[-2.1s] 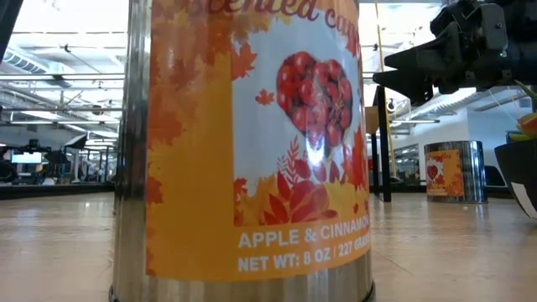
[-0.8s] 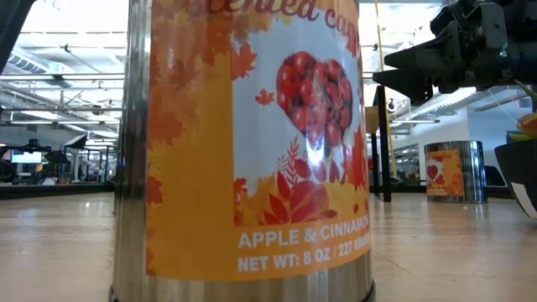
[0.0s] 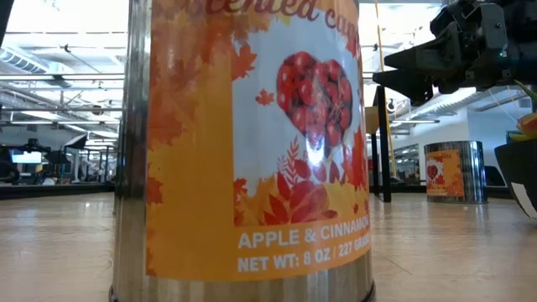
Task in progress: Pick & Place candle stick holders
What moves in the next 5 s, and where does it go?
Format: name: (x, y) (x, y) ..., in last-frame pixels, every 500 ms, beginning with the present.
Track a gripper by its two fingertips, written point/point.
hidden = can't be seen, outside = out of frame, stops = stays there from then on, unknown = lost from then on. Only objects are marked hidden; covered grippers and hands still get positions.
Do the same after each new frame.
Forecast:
robot's left gripper: (268, 91)/(273, 89) (217, 89)/(213, 87) (201, 98)/(199, 94) (203, 138)/(203, 138) (203, 156)/(202, 157) (201, 171)/(197, 174) (196, 174)/(195, 174) (189, 117)/(188, 117) (216, 63)/(216, 63) (214, 71)/(214, 71) (222, 75)/(222, 75)

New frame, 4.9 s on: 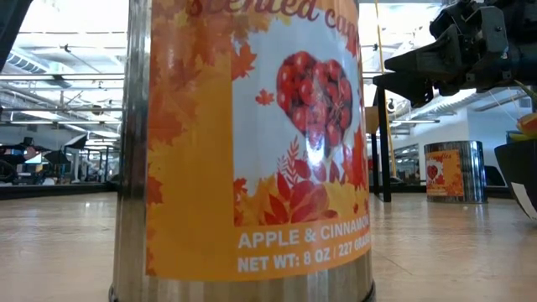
robot's left gripper: (222, 73)/(222, 73) (218, 87)/(218, 87) (220, 87)/(221, 86) (226, 84)/(226, 84) (225, 82)/(226, 82) (223, 82)/(224, 83) (224, 63)/(225, 64) (231, 23)/(228, 15) (244, 60)/(221, 49) (263, 78)/(210, 61) (249, 132)/(182, 128)

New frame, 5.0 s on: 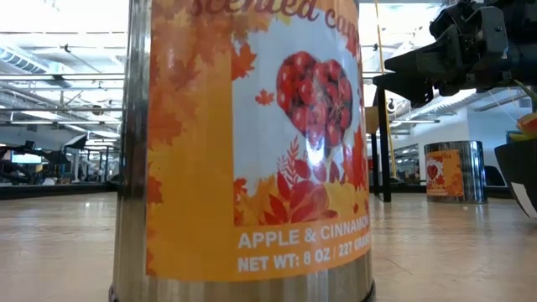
silver candle jar with orange label: (243, 148) (252, 148) (271, 153) (281, 160) (266, 61) (261, 62) (262, 84) (265, 91) (270, 94) stops
robot's left gripper: (249, 132)/(182, 128) (238, 165)/(218, 166) (277, 167)/(264, 169) (289, 162)/(288, 163) (271, 57)/(270, 57) (270, 56)/(270, 56) (267, 65)/(267, 65) (277, 73)/(277, 72) (283, 72)/(283, 72) stops

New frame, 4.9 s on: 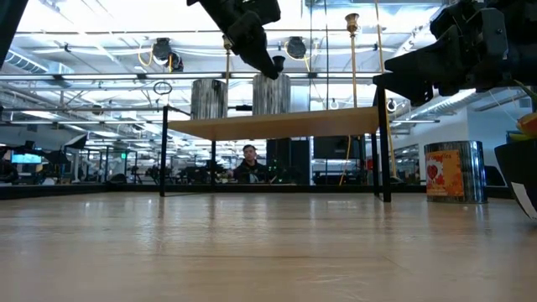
robot's left gripper: (285, 71)/(285, 71) (288, 68)/(288, 68) (286, 68)/(286, 69) (290, 64)/(290, 64) (286, 51)/(286, 52) (266, 17)/(267, 17) outside (196, 53)/(188, 54) (192, 61)/(186, 62) (193, 69)/(187, 70) (193, 69)/(187, 69)
robot's right gripper: (386, 70)/(376, 79) (386, 70)/(376, 79) (386, 70)/(376, 79) (386, 70)/(376, 79) (386, 70)/(376, 79) (386, 71)/(376, 80) (386, 64)/(376, 74) (397, 56)/(380, 70) (394, 73)/(375, 81) (454, 126)/(432, 123) (470, 125)/(456, 130)

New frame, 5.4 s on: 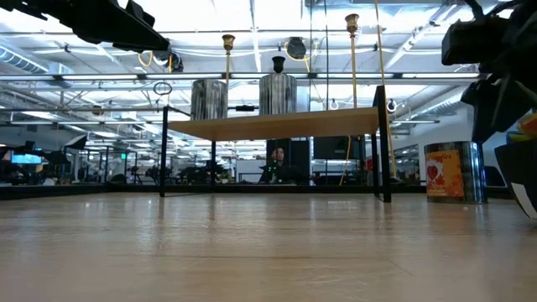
silver candle jar with orange label: (455, 172) (455, 172) (455, 172) (455, 172) (471, 172) (441, 99) hidden hidden (356, 81) (354, 84) (352, 87)
robot's left gripper: (193, 69)/(187, 70) (193, 69)/(187, 70) (190, 79)/(183, 80) (186, 97)/(179, 100) (184, 108)/(177, 110) stops
robot's right gripper: (485, 131)/(470, 136) (441, 116)/(439, 116) (448, 133)/(450, 130) (446, 144)/(450, 140) (450, 145)/(450, 145) (446, 73)/(446, 74) outside outside (352, 53)/(352, 53) (351, 64)/(351, 64) (348, 67)/(348, 67)

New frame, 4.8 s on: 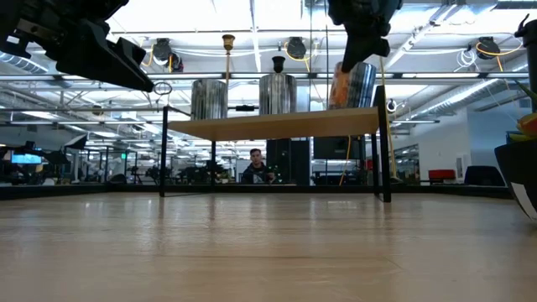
robot's left gripper: (184, 109)/(177, 110) (184, 109)/(177, 111) (186, 103)/(180, 104) (178, 57)/(174, 55) (143, 38)/(137, 37) (136, 69)/(128, 69) (129, 71)/(120, 71) (138, 74)/(131, 74) (152, 92)/(147, 93) (154, 101)/(149, 101) (154, 99)/(149, 100)
robot's right gripper: (347, 68)/(347, 68) (347, 66)/(349, 68) (340, 50)/(342, 53) (355, 7)/(353, 12) (402, 29)/(395, 34) (433, 48)/(425, 52) (451, 62)/(441, 65) (451, 74)/(441, 76) (436, 80)/(428, 81) stops

